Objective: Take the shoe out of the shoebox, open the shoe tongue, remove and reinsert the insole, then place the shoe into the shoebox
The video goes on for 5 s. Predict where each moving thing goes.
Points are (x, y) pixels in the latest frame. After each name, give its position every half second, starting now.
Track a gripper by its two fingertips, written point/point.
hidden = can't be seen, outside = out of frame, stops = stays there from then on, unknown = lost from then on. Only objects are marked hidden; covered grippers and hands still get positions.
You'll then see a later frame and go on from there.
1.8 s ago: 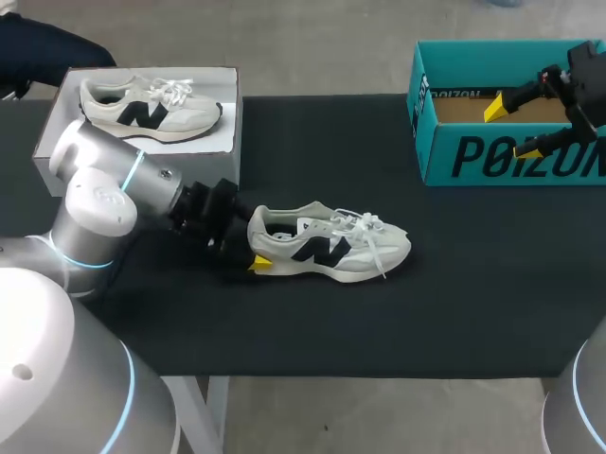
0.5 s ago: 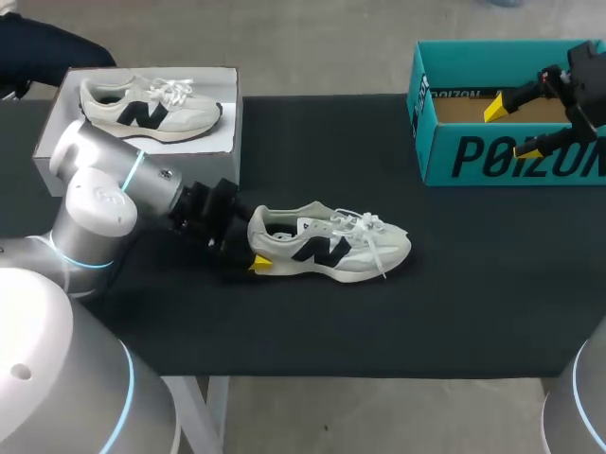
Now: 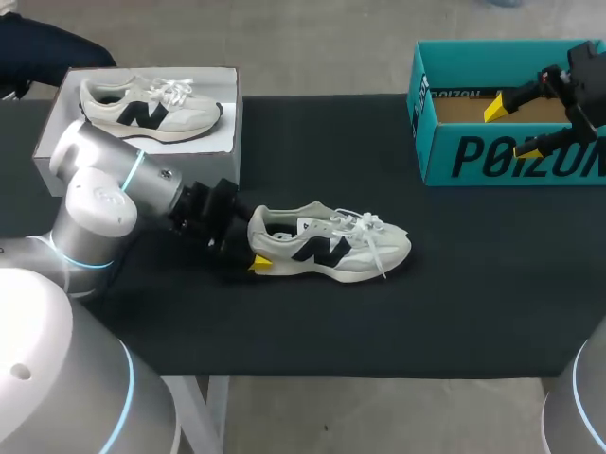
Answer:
right gripper: (485, 122)/(515, 157) (456, 131)/(493, 165) (404, 163)/(455, 190) (367, 191)/(422, 209) (337, 203)/(395, 213) (318, 207)/(376, 212) (308, 214)/(366, 214) (299, 220)/(354, 216) (290, 226)/(343, 218) (288, 233)/(339, 223) (292, 234)/(343, 223)

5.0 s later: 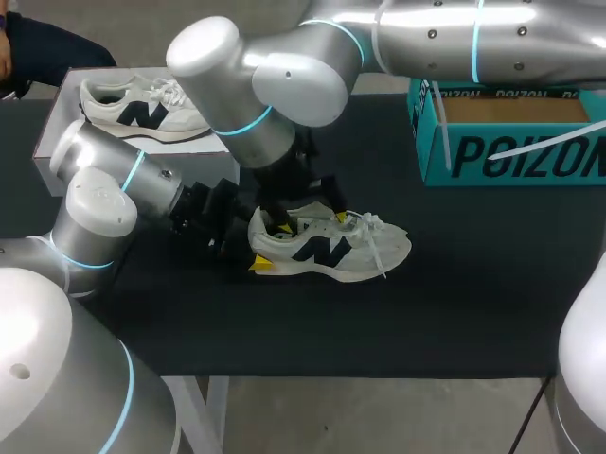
right gripper: (292, 234)/(343, 223) (302, 227)/(352, 217) (315, 220)/(352, 216) (329, 215)/(348, 213) (344, 211)/(348, 210) (362, 213)/(367, 212) (381, 214)/(386, 214) (390, 224)/(395, 224) (387, 228)/(402, 231) (374, 218)/(416, 228) (364, 201)/(415, 213)

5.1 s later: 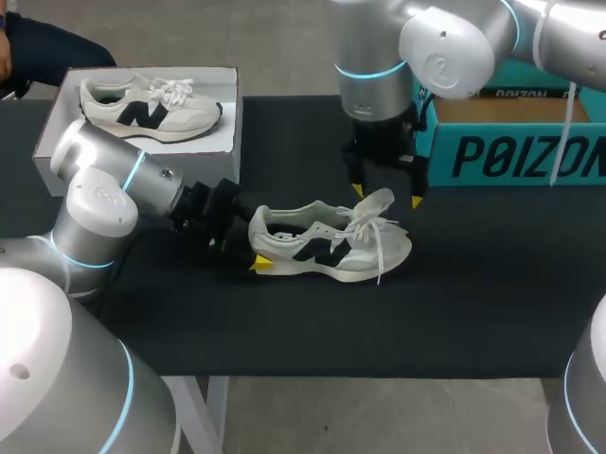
right gripper: (363, 198)/(414, 209) (343, 189)/(397, 190) (324, 193)/(379, 180) (326, 199)/(372, 177) (314, 213)/(349, 182) (313, 212)/(337, 188) (311, 211)/(325, 195) (308, 212)/(313, 201) (303, 216)/(305, 205) (306, 224)/(307, 211) (310, 232)/(311, 220)

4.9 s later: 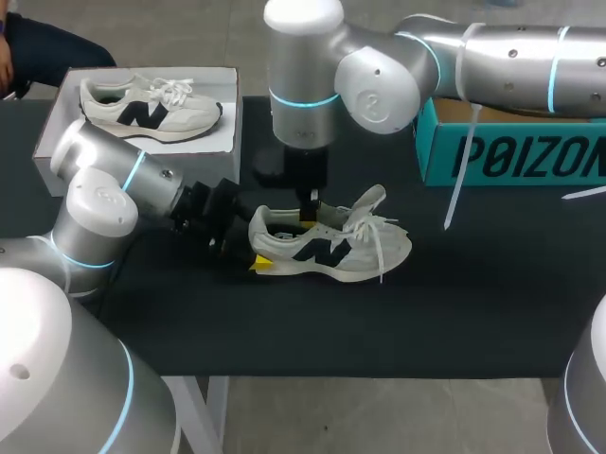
right gripper: (309, 230)/(310, 218) (316, 242)/(317, 229) (319, 240)/(320, 228) (320, 239)/(321, 227) (320, 239)/(321, 228) (321, 238)/(322, 228) (320, 237)/(321, 230) (320, 238)/(321, 233) (319, 238)/(320, 235) (319, 236)/(320, 232) (321, 224)/(322, 220)

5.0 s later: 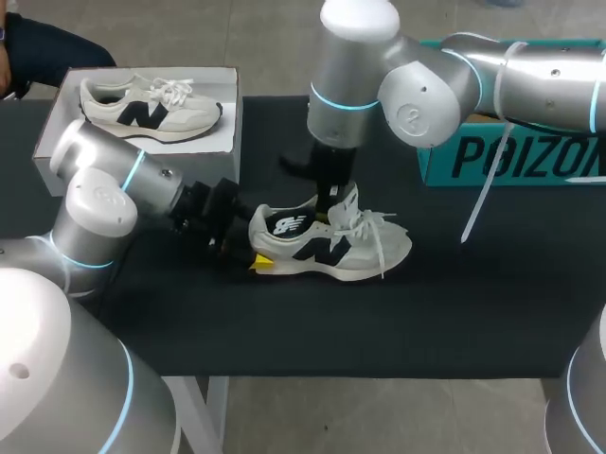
black insole with white logo: (332, 239) (333, 227) (334, 216) (326, 216) (317, 207) (310, 198) (301, 190) (303, 169) (317, 143) (331, 116) (336, 110)
right gripper: (321, 224)/(322, 220) (323, 213)/(325, 210) (326, 202)/(328, 200) (316, 199)/(318, 196) (305, 190)/(307, 187) (298, 184)/(300, 181) (292, 178)/(294, 175) (298, 156)/(300, 154) (312, 128)/(314, 127) (326, 99)/(329, 101) (330, 93)/(333, 95)

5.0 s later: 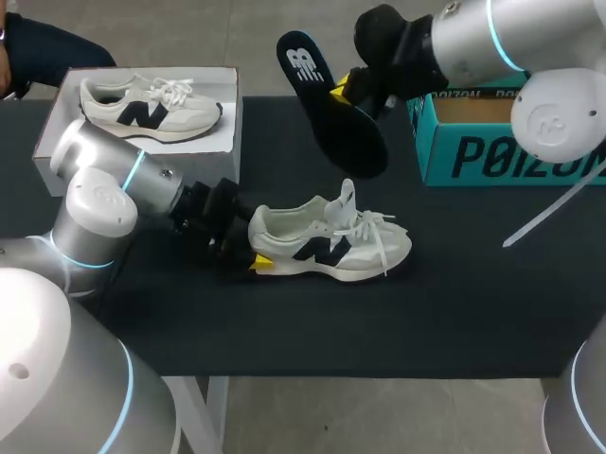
black insole with white logo: (336, 110) (330, 78) (352, 70) (357, 85) (362, 100) (367, 115) (371, 122) (371, 114) stops
right gripper: (330, 93)/(333, 95) (330, 61)/(332, 63) (363, 50)/(365, 53) (368, 67)/(370, 69) (374, 84)/(376, 86) (380, 100)/(382, 102) (382, 106)/(384, 108) (382, 99)/(383, 101) stops

